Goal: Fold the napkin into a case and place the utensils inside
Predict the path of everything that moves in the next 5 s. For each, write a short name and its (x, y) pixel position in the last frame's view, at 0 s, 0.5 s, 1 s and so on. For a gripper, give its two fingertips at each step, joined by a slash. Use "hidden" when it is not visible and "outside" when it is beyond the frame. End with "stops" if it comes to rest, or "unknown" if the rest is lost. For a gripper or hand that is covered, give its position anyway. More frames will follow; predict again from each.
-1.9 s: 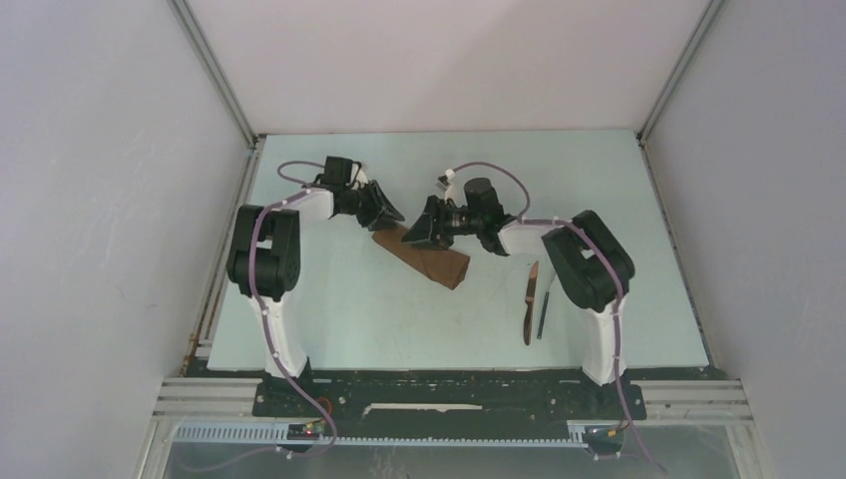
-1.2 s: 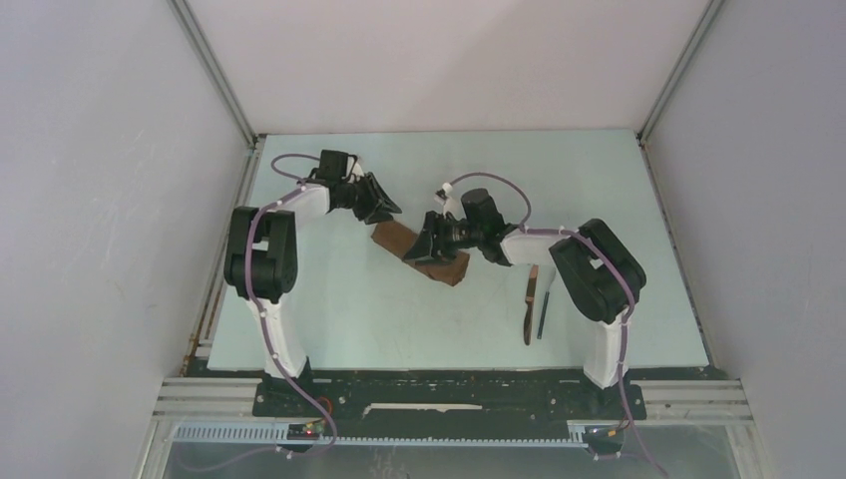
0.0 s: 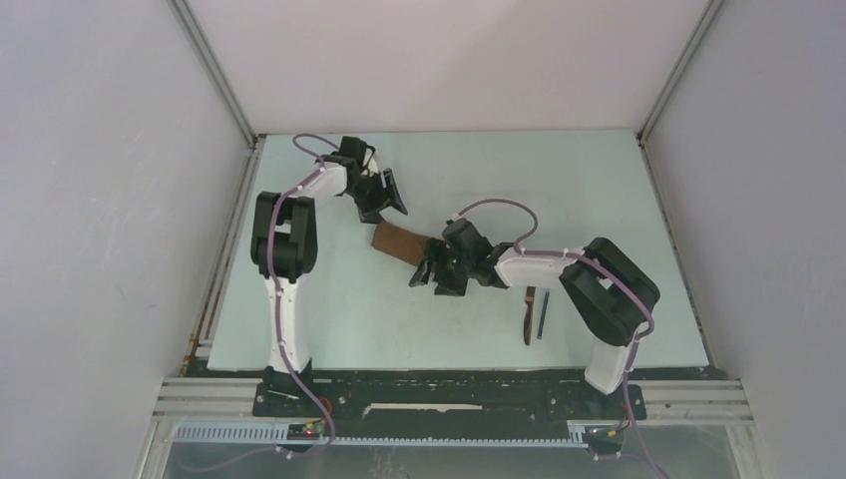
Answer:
brown folded napkin: (419, 250) (443, 251) (444, 258) (444, 258) (444, 259) (443, 259) (451, 253) (487, 232) (530, 210) (537, 205) (537, 205)
robot's left gripper: (387, 223)/(406, 213) (404, 275)/(423, 263) (415, 277)/(425, 272) (432, 294)/(434, 293) (428, 288)/(442, 282) (385, 274)/(404, 272) (382, 288)/(401, 287) (383, 290)/(402, 288) (390, 283)/(409, 280) stops
robot's right gripper: (414, 282)/(436, 290) (465, 230)/(485, 241) (455, 248)/(475, 252) (448, 254)/(467, 263) (443, 269)/(473, 273) (425, 266)/(457, 268) (434, 272)/(463, 271) (480, 244)/(507, 241) (532, 225)/(559, 222) (520, 224)/(554, 224) (536, 285)/(556, 291)

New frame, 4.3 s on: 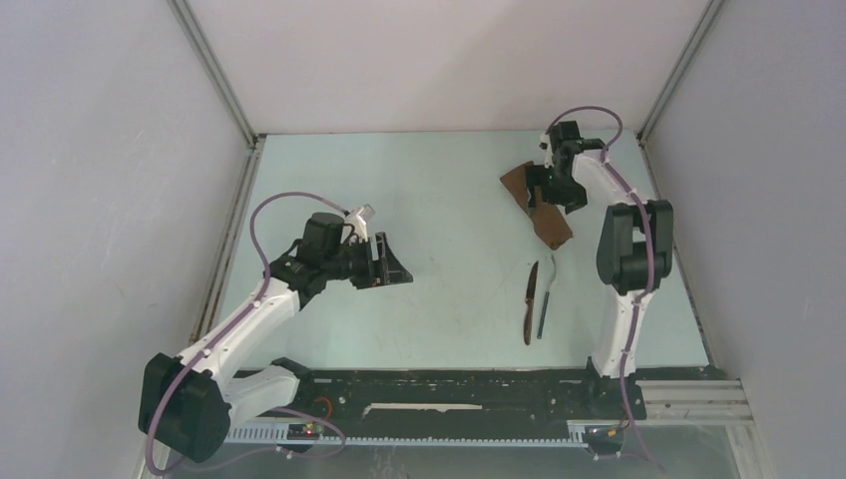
copper knife: (530, 303) (530, 303) (530, 303) (530, 303) (530, 303) (530, 303) (530, 303) (529, 302) (523, 294) (513, 295) (508, 295)
robot's right gripper: (532, 214)/(563, 212) (527, 290)/(547, 295) (528, 280)/(545, 285) (517, 304)/(536, 305) (524, 306)/(537, 307) (524, 305)/(538, 307) (524, 302)/(539, 305) (530, 302)/(530, 302) (523, 291)/(523, 291) (516, 286)/(522, 286) (497, 303)/(511, 302)

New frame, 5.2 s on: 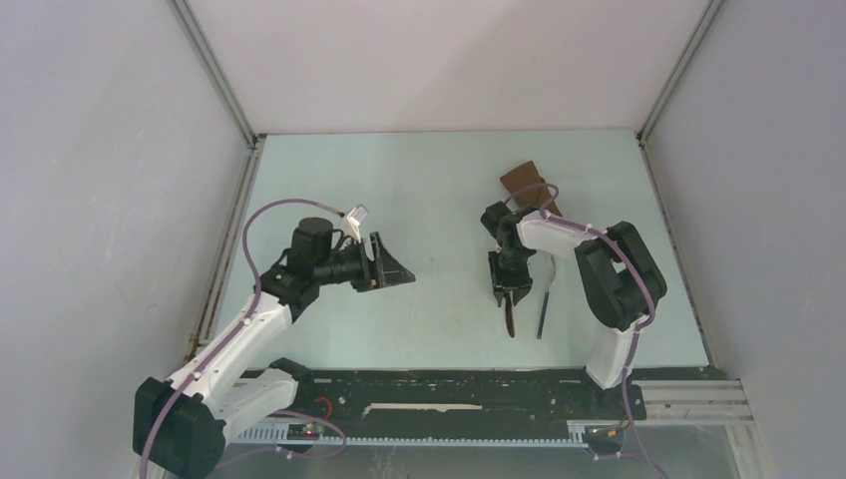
copper knife: (508, 295) (495, 298) (485, 295) (479, 293) (477, 291) (481, 290) (479, 292) (478, 292) (485, 282) (503, 242) (516, 176)
robot's left gripper: (399, 280)/(414, 276) (410, 293)/(424, 277) (460, 274)/(470, 263) (469, 274)/(477, 266) (474, 269)/(474, 269) (480, 265)/(480, 265) (478, 267)/(478, 267) (478, 266)/(478, 266) (477, 266)/(477, 266) (429, 225)/(439, 217) (439, 257)/(452, 253)
robot's right gripper: (500, 304)/(512, 303) (498, 305)/(498, 305) (488, 303)/(488, 303) (480, 301)/(480, 301) (471, 302)/(491, 297) (464, 292)/(479, 287) (474, 289)/(479, 288) (472, 286)/(482, 283) (477, 283)/(477, 283) (503, 220)/(503, 220) (515, 147)/(515, 147)

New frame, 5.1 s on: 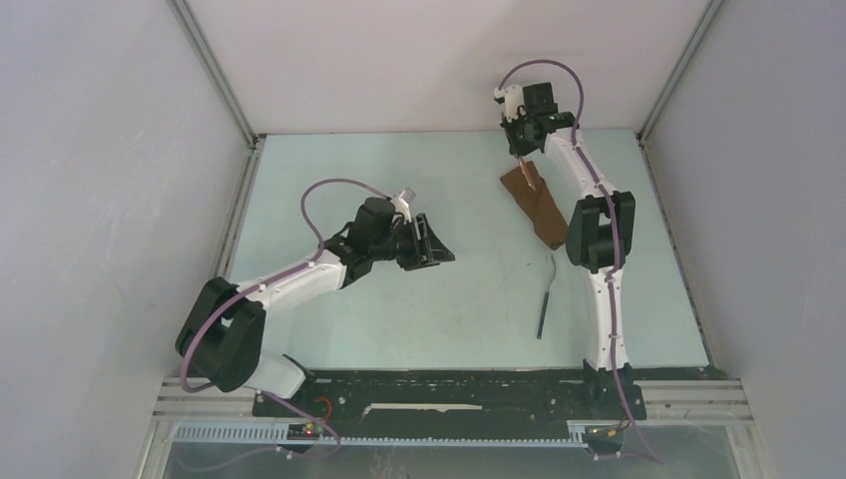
brown folded napkin: (537, 205) (539, 209) (541, 213) (542, 215) (545, 220) (547, 223) (549, 224) stops
copper knife: (520, 156) (523, 169) (526, 176) (532, 185) (537, 195) (539, 199) (541, 200) (543, 201) (543, 203) stops
robot's left gripper: (440, 261)/(453, 257) (441, 263)/(454, 258) (444, 264)/(457, 259) (448, 265)/(461, 261) (451, 264)/(464, 260) (460, 264)/(470, 260) (513, 197)/(513, 197) (532, 199)/(532, 199) (525, 208)/(525, 208) stops
robot's right gripper: (517, 149)/(517, 149) (520, 167)/(520, 167) (525, 171)/(525, 171) (531, 179)/(531, 179) (536, 193)/(536, 193) (539, 198)/(539, 198) (537, 198)/(537, 198) (541, 195)/(541, 195) (542, 201)/(542, 201) stops

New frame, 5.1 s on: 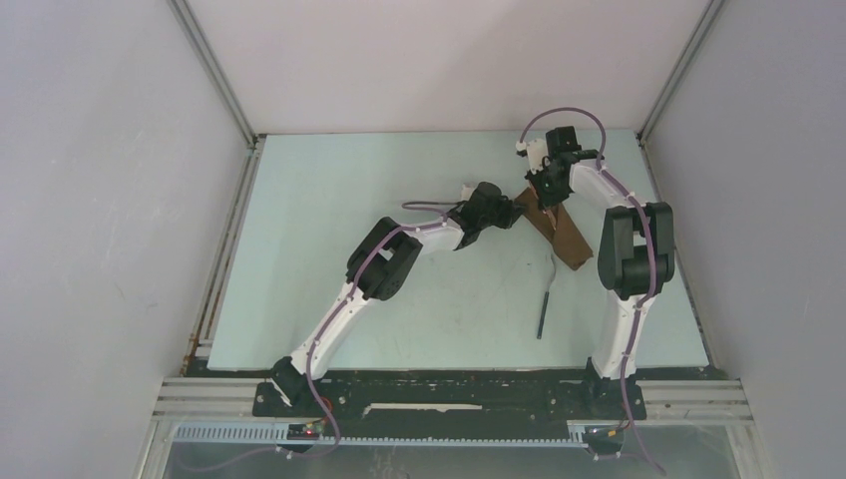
copper knife: (546, 208) (546, 209) (545, 214) (545, 217) (548, 225) (549, 231) stops
fork with dark green handle: (546, 296) (546, 296) (546, 296) (546, 296) (546, 296) (546, 296) (546, 296) (544, 296) (541, 296) (537, 295) (504, 291)
robot's left gripper: (526, 205)/(526, 205) (526, 204)/(526, 204) (527, 202)/(527, 202) (527, 202)/(527, 202) (526, 202)/(526, 202) (527, 201)/(527, 201) (510, 208)/(511, 202) (489, 216)/(498, 195) (442, 271)/(459, 266) (435, 278)/(452, 276) (444, 270)/(449, 262)
robot's right gripper: (546, 206)/(546, 206) (542, 204)/(542, 204) (545, 216)/(545, 216) (545, 220)/(545, 220) (550, 226)/(550, 226) (550, 232)/(550, 232) (542, 226)/(554, 219) (539, 262)/(555, 267) (535, 291)/(547, 296) (535, 296)/(535, 296) (457, 293)/(457, 293)

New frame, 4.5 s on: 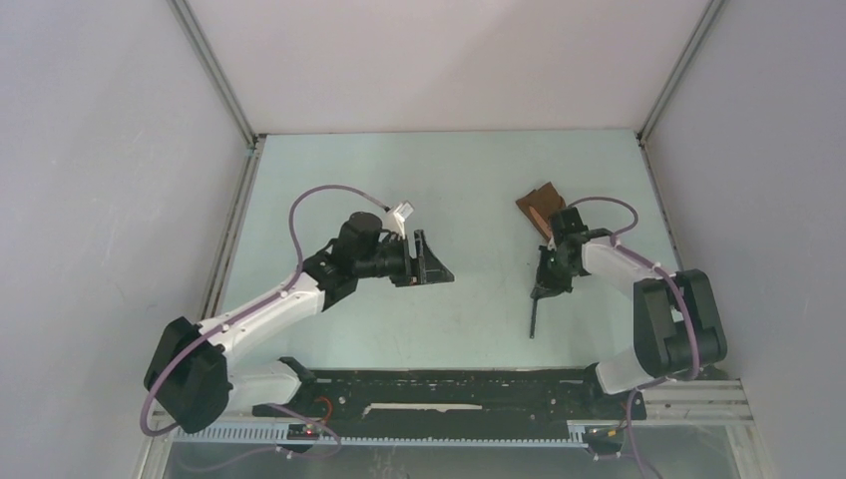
fork with dark green handle: (537, 295) (503, 291) (470, 288) (443, 285) (441, 289) (441, 290) (504, 219) (535, 188) (537, 194) (542, 203) (545, 212)
robot's left gripper: (435, 278)/(452, 276) (444, 270)/(449, 262) (441, 257)/(441, 257) (423, 253)/(423, 253) (422, 257)/(422, 257) (419, 259)/(422, 258) (412, 261)/(424, 258) (413, 263)/(426, 262) stops
robot's right gripper: (534, 296)/(534, 296) (456, 293)/(456, 293) (442, 287)/(448, 287) (427, 277)/(441, 269) (429, 281)/(439, 275) (433, 276)/(433, 276) (522, 197)/(522, 197) (520, 179)/(520, 179) (529, 187)/(529, 187) (536, 196)/(536, 196) (543, 206)/(543, 206)

